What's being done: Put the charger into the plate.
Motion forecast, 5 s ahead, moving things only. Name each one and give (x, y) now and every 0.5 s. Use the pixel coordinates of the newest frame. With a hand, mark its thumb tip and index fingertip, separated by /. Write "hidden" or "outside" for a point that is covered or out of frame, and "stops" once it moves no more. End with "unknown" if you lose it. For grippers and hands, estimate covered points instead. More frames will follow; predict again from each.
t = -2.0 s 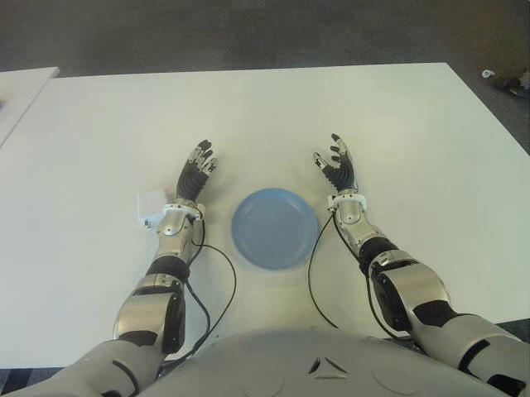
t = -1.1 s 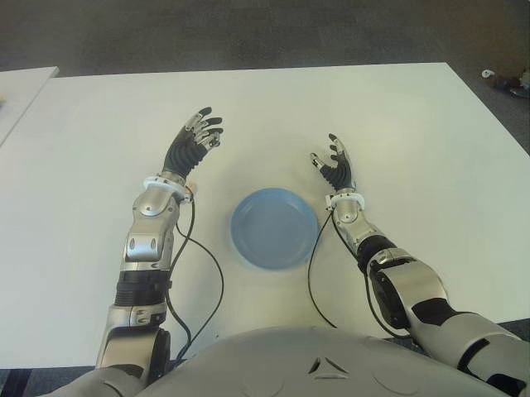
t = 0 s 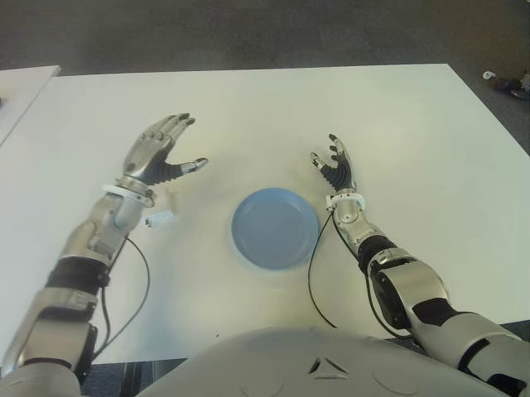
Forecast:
left robot hand: (207, 160)/(194, 120) (195, 161)/(187, 122) (195, 174)/(190, 137) (193, 179)/(189, 144) (192, 184)/(190, 149) (180, 196)/(180, 163) (168, 200)/(170, 165) (163, 211)/(166, 172) (161, 214)/(160, 175) (168, 208)/(164, 171) (174, 203)/(167, 168)

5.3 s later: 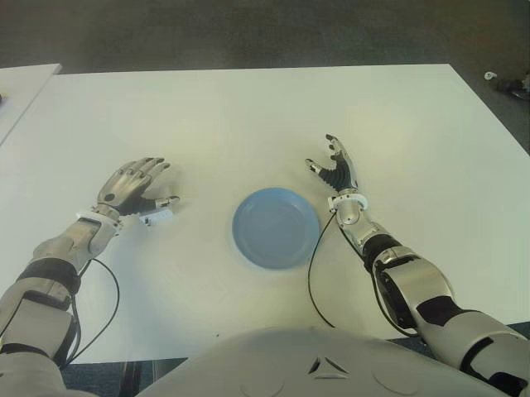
left robot hand: (179, 199)/(170, 165) (180, 200)/(171, 166) (177, 202)/(169, 166) (171, 204)/(165, 165) (169, 205)/(164, 165) (166, 206)/(163, 166) (167, 208)/(164, 170) (168, 209)/(165, 172) (169, 214)/(168, 176) (169, 218)/(171, 179) (166, 217)/(168, 179)

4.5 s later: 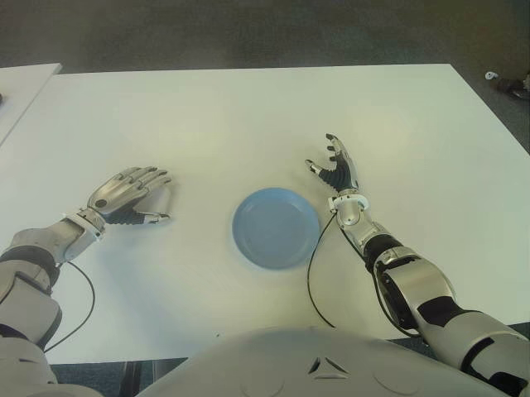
left robot hand: (169, 218)/(171, 179) (166, 217)/(168, 179) (162, 218)/(165, 179) (159, 218)/(162, 180) (155, 220)/(160, 181) (152, 221)/(157, 183) (153, 224)/(157, 181) (155, 224)/(157, 182) (156, 223)/(155, 183) (157, 221)/(152, 184) (157, 220)/(149, 185)

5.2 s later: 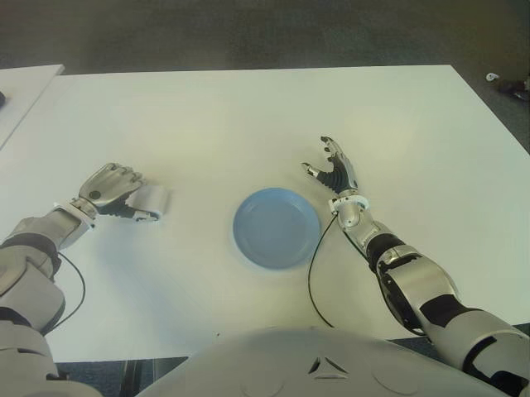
white charger: (149, 203) (148, 202) (148, 202) (157, 184) (175, 154) (205, 149) (228, 160) (257, 185) (261, 191) (265, 198) (271, 212)
left robot hand: (158, 218)/(147, 182) (157, 216)/(146, 180) (157, 216)/(147, 179) (161, 199)/(154, 160) (182, 172)/(169, 132) (212, 168)/(199, 128) (234, 178)/(225, 138) (259, 202)/(254, 163) (263, 208)/(258, 169) (267, 214)/(263, 175) (258, 218)/(270, 166)
right robot hand: (302, 164)/(321, 137) (301, 163)/(320, 138) (301, 162)/(320, 138) (301, 163)/(319, 138) (300, 164)/(319, 138) (299, 162)/(317, 137) (301, 157)/(319, 135) (308, 149)/(324, 131) stops

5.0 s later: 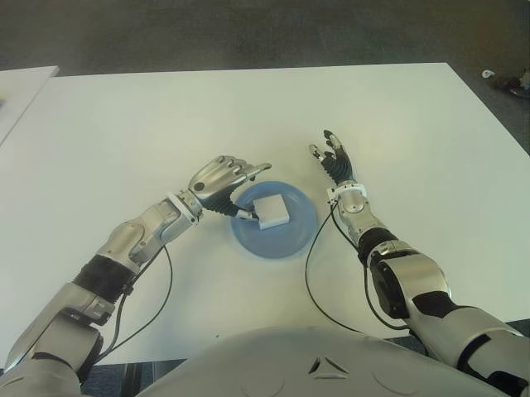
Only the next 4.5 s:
left robot hand: (258, 218)/(270, 166) (263, 218)/(272, 163) (259, 206)/(264, 150) (241, 168)/(233, 123) (225, 147)/(210, 114) (217, 149)/(204, 124) (209, 151)/(198, 134) (211, 155)/(200, 138) stops

